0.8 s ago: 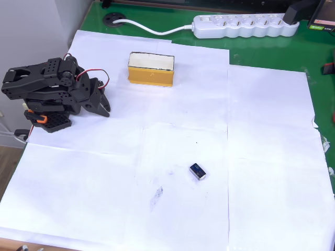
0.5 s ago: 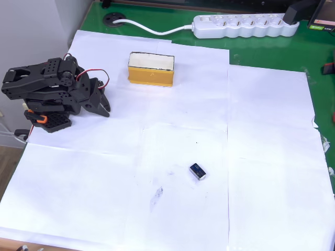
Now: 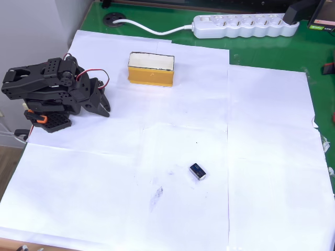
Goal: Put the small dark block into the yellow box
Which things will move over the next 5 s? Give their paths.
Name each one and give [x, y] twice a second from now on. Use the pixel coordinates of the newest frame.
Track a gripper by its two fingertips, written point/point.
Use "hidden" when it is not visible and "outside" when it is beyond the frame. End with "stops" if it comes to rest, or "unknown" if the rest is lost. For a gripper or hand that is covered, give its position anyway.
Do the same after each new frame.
black robot gripper: [109, 116]/[110, 111] [109, 116]/[110, 111] [109, 116]/[110, 111] [122, 114]/[124, 109] [135, 112]/[138, 107] [158, 121]/[161, 116] [179, 145]/[193, 131] [189, 162]/[205, 146] [191, 172]/[207, 157] [192, 176]/[206, 162] [194, 176]/[204, 165]

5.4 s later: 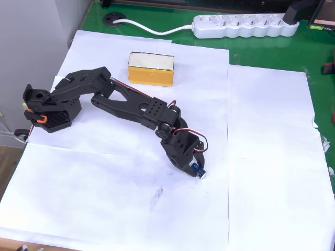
small dark block: [198, 170] [205, 143] [213, 109] [172, 59] [154, 43] [152, 48] [153, 56] hidden hidden hidden hidden
black robot gripper: [195, 176]/[202, 168] [202, 149]/[209, 140] [211, 115]/[218, 106] [172, 66]/[174, 56] [154, 49]/[154, 40] [151, 55]/[151, 46] [152, 62]/[152, 52] [152, 62]/[151, 48] [150, 55]/[143, 39] [127, 91]/[126, 81] [113, 117]/[114, 112]

